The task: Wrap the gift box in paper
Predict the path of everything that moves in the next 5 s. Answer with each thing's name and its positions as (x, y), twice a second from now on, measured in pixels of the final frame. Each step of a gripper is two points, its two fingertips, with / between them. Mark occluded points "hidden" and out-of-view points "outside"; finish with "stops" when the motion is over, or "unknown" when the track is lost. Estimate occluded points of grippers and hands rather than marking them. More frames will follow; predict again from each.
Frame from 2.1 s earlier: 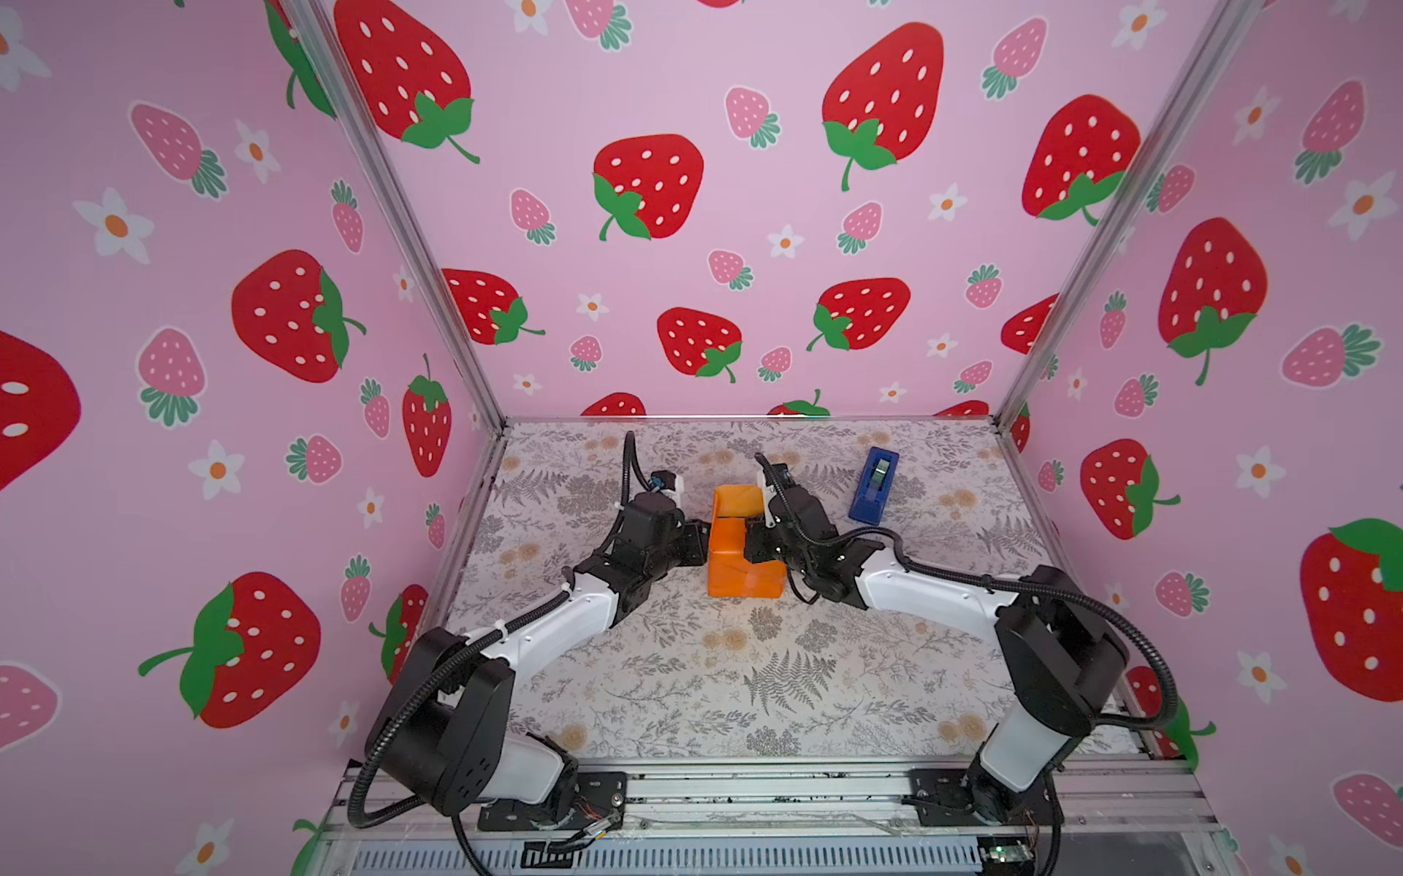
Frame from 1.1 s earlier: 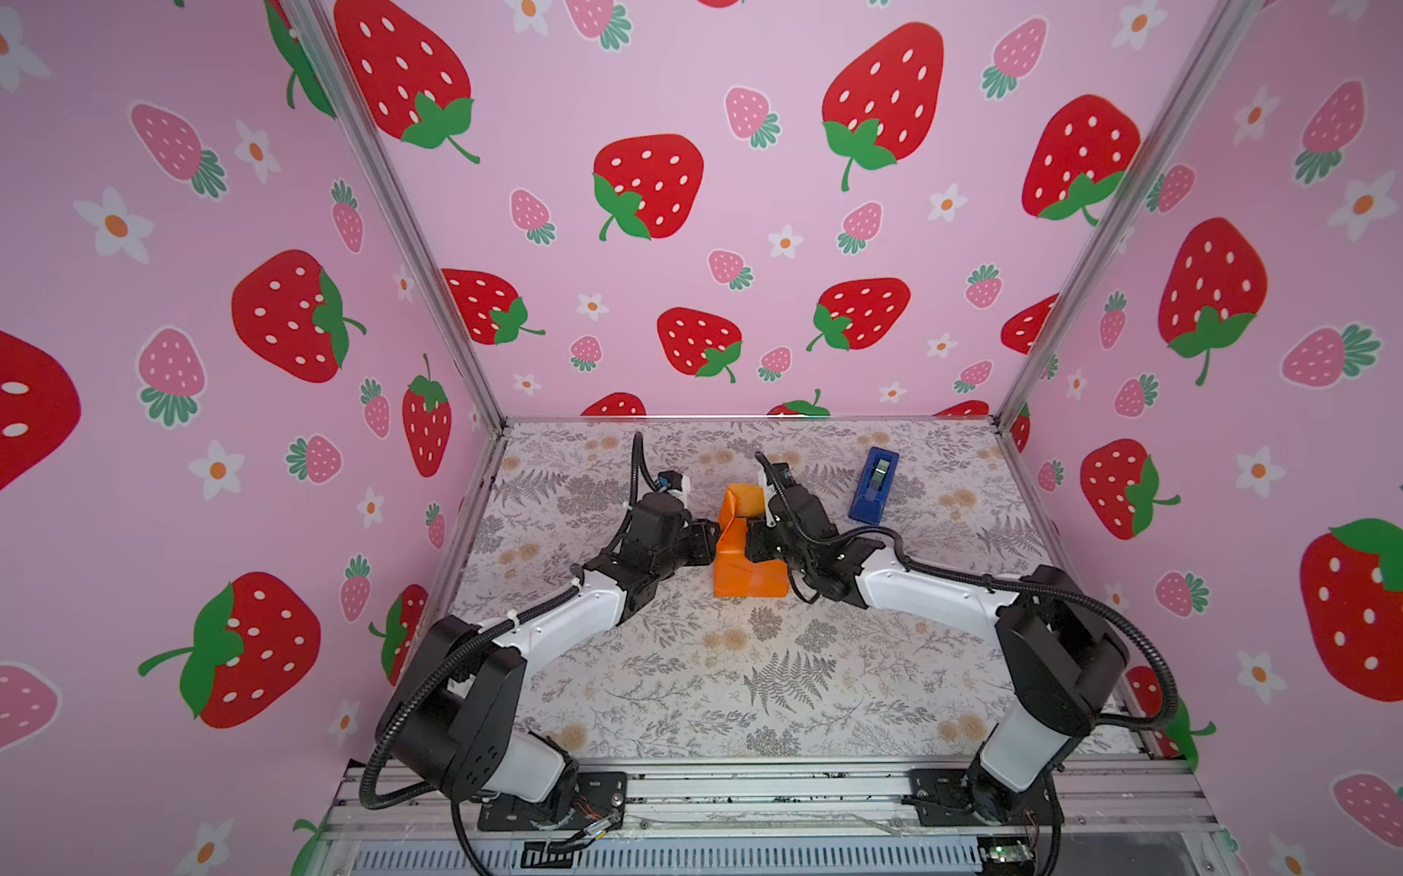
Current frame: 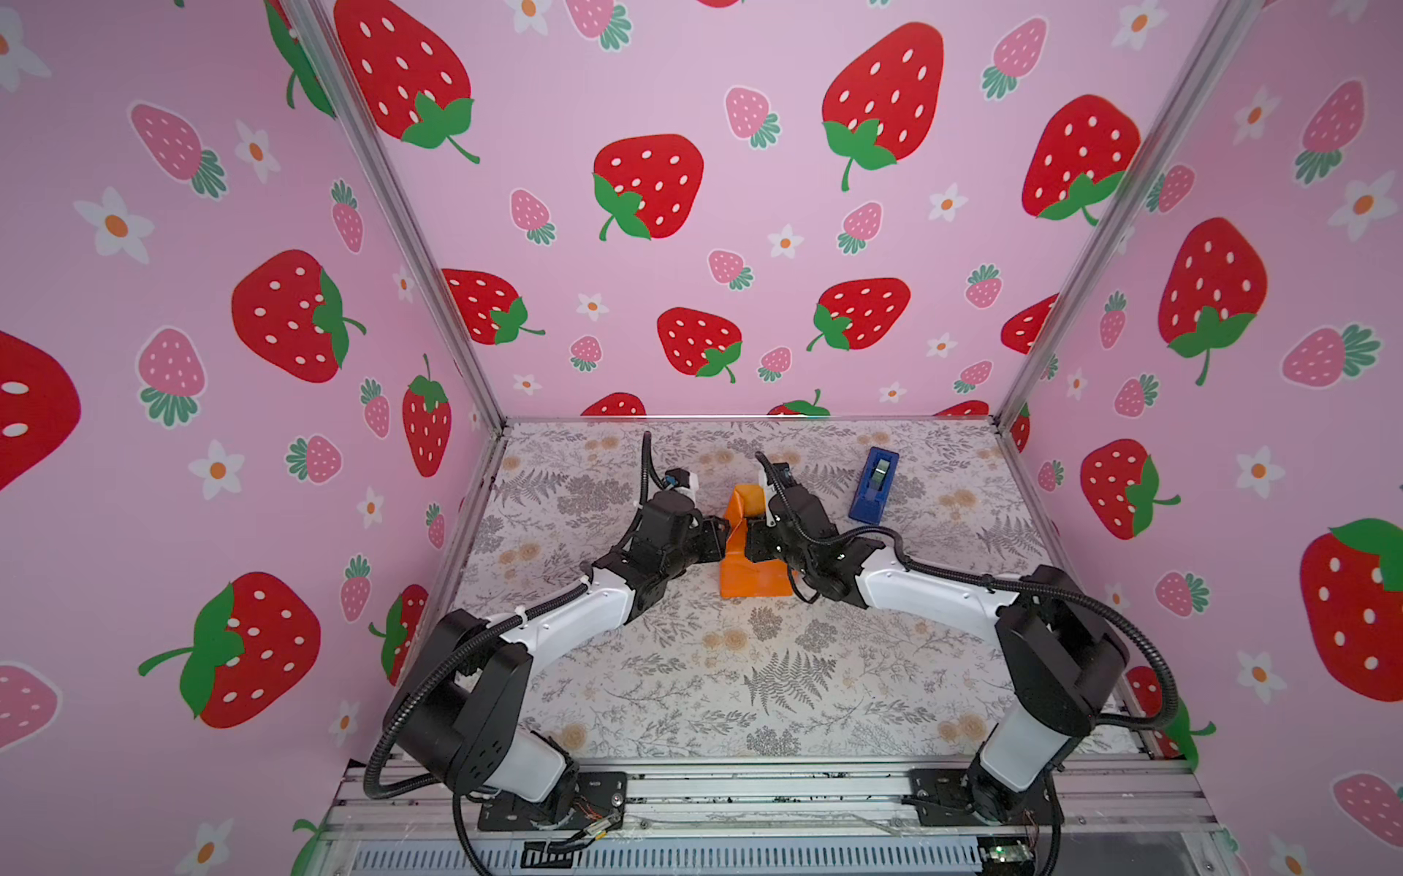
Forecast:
right gripper: (748, 528)/(745, 547) (751, 526)/(749, 546) (753, 513)/(752, 533) (735, 523)/(734, 539) (747, 518)/(744, 539) (756, 515)/(752, 539) (773, 496)/(771, 519) (799, 485)/(802, 503) (794, 511)/(799, 525) (780, 511)/(784, 523) (766, 512)/(770, 522)

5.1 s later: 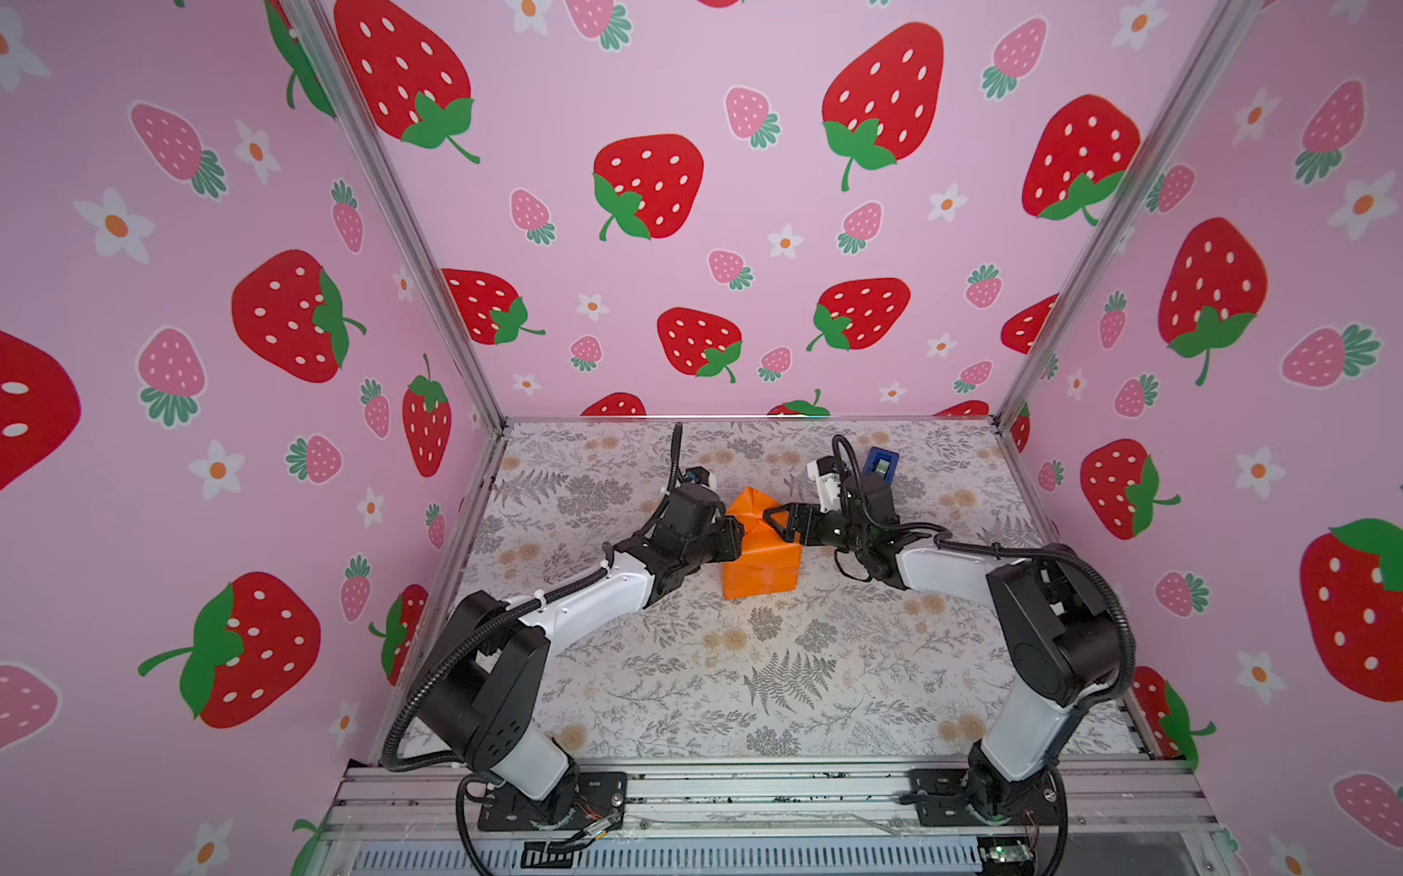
left gripper: (745, 528)/(743, 537) (742, 518)/(740, 527) (739, 508)/(737, 517) (749, 499)/(747, 506) (753, 487)/(751, 494) (755, 479)/(753, 486) (758, 478)/(756, 484) (758, 481)/(756, 486) (758, 484)/(756, 488) (758, 491)/(756, 496) (758, 495)/(756, 499)

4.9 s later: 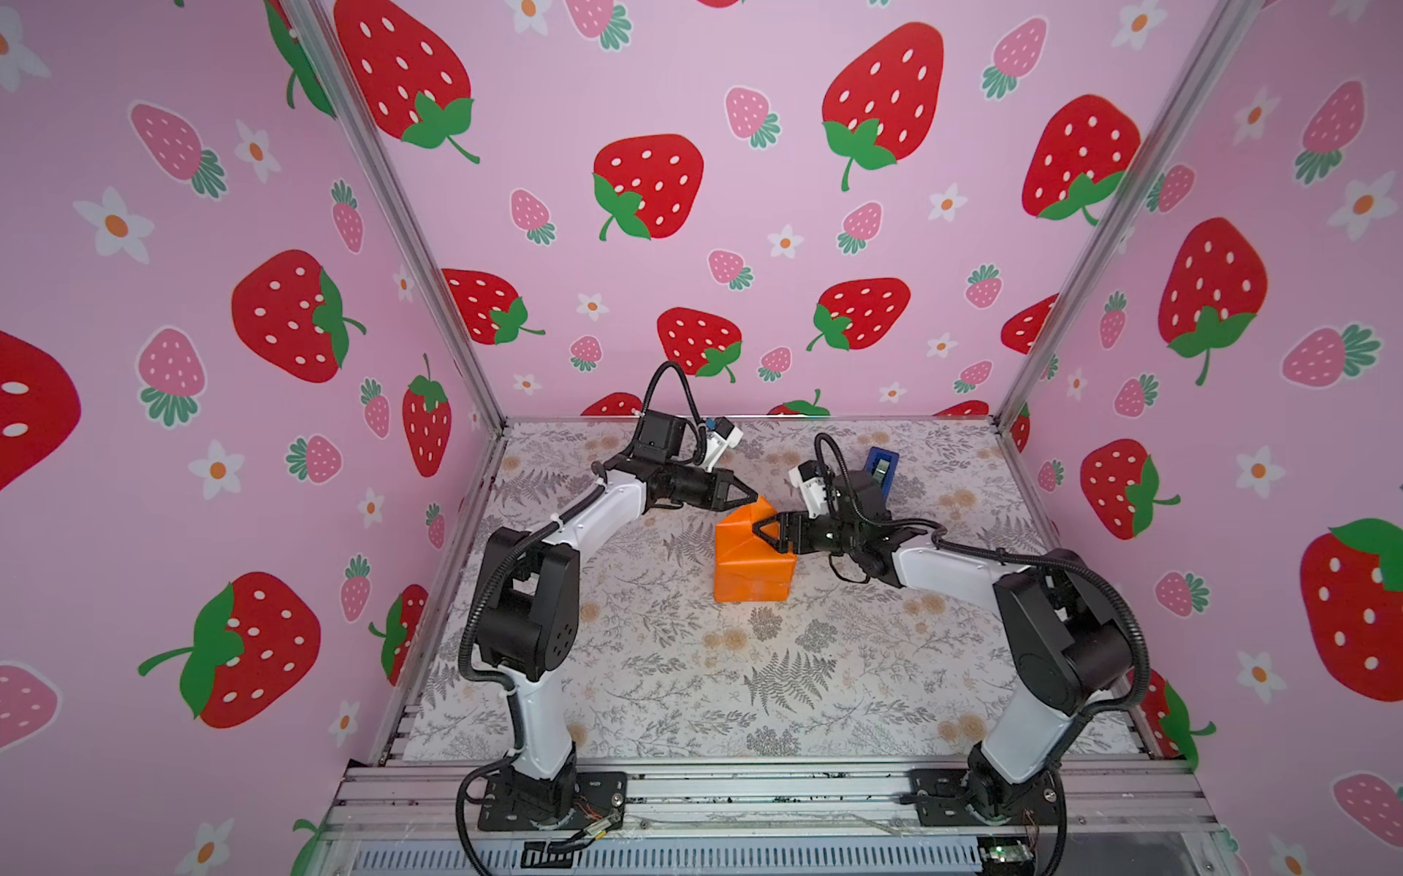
gift box in orange paper: (754, 554) (752, 556) (750, 562) (751, 570) (752, 577) (752, 580) (753, 588) stops
left gripper: (758, 495)/(756, 499) (758, 495)/(756, 499) (755, 511)/(753, 516) (758, 522)/(756, 527) (760, 529)/(758, 533) (759, 534)/(757, 539) (762, 552)/(759, 559) (765, 563)/(761, 570) stops
right gripper: (752, 526)/(756, 534) (756, 530)/(758, 539) (753, 535)/(757, 542) (757, 543)/(761, 551) (763, 550)/(767, 558) (767, 557)/(772, 563) stops

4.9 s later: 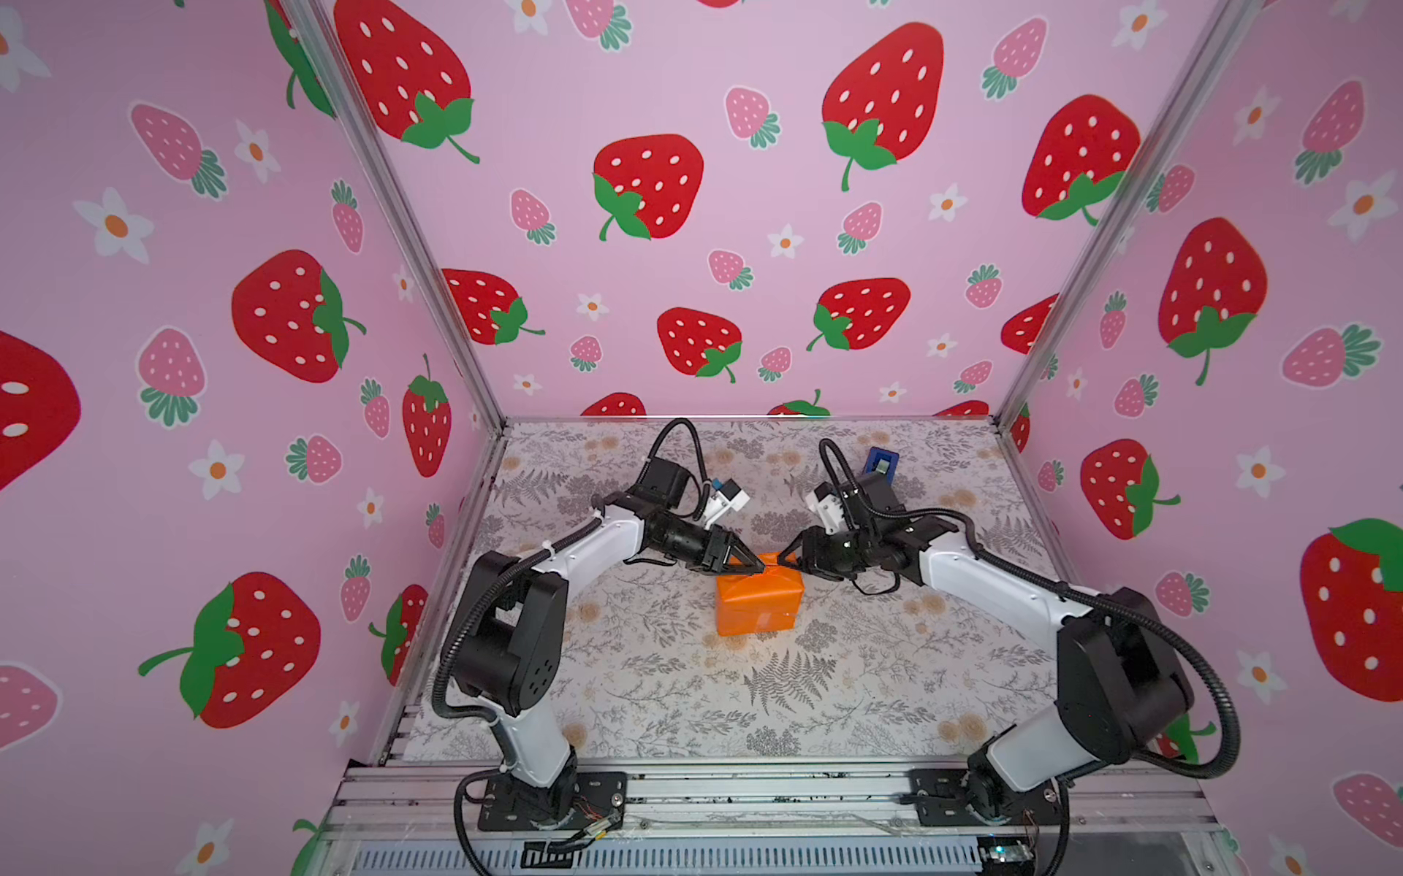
right gripper: (778, 556)/(780, 563) (774, 555)/(778, 561) (777, 552)/(780, 558) (767, 546)/(770, 552) (759, 562)/(763, 568) (762, 579)/(766, 586) (763, 585)/(767, 591) (763, 585)/(767, 591) (765, 588)/(769, 595) (769, 598)/(774, 604) (774, 607)/(779, 614)

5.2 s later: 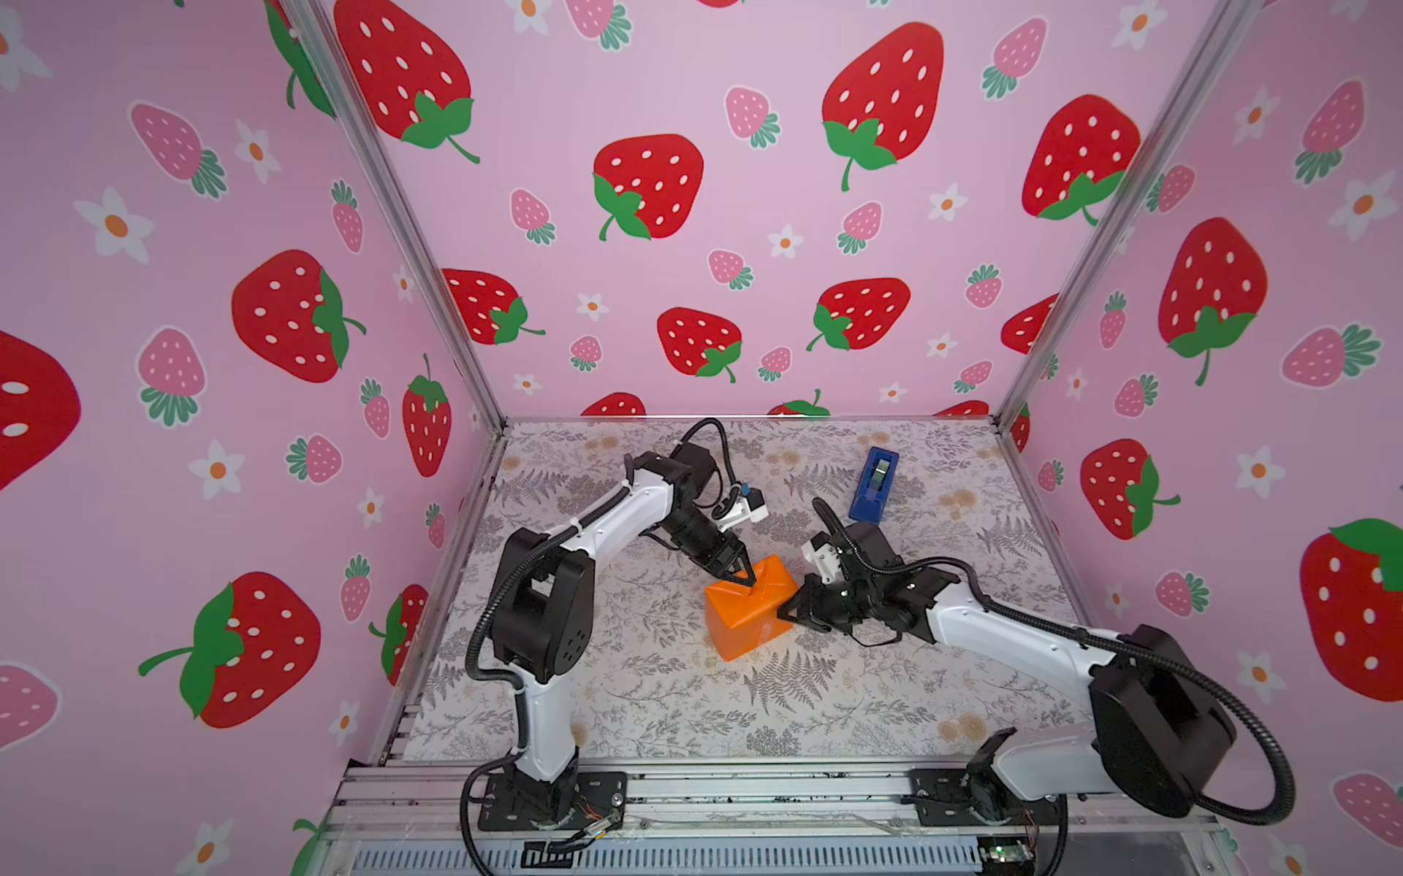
right gripper: (776, 611)/(780, 618) (769, 572)/(774, 579) (757, 553)/(762, 559) (741, 562)/(745, 568) (747, 564)/(750, 571) (749, 565)/(752, 572) (758, 554)/(762, 561) (829, 486)/(832, 492) (861, 481)/(861, 490) (873, 480)/(873, 488) (871, 482)/(873, 488)

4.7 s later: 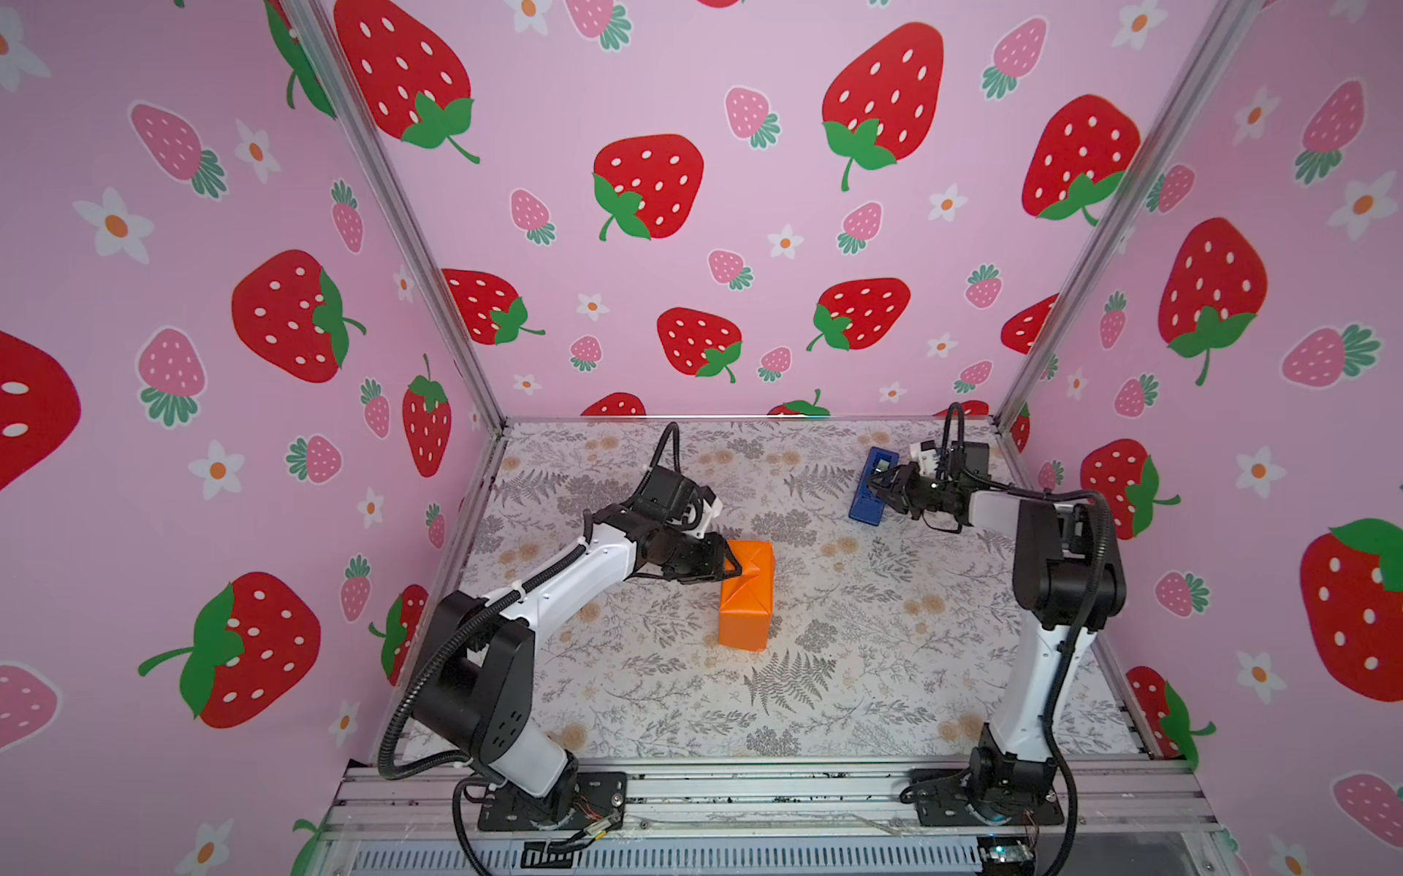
gift box in orange paper: (745, 596) (745, 596) (745, 596) (745, 596) (745, 596) (753, 596) (766, 597) stops
piece of clear tape: (875, 484) (875, 484) (873, 489) (869, 501) (867, 521) (853, 528) (831, 528) (803, 543) (778, 576) (780, 585) (780, 588)
left gripper: (743, 567)/(739, 574) (743, 567)/(739, 574) (743, 567)/(739, 574) (743, 567)/(739, 574) (743, 567)/(739, 574) (752, 568)/(747, 574) (767, 570)/(761, 575) stops
right gripper: (873, 480)/(873, 488) (870, 484)/(873, 488) (869, 493)/(871, 497) (863, 509)/(865, 514) (860, 534)/(862, 538) (847, 534)/(849, 539) (826, 519)/(828, 524) (798, 528)/(801, 532) (774, 565)/(776, 569) (777, 578)/(779, 583) (781, 584)/(783, 590)

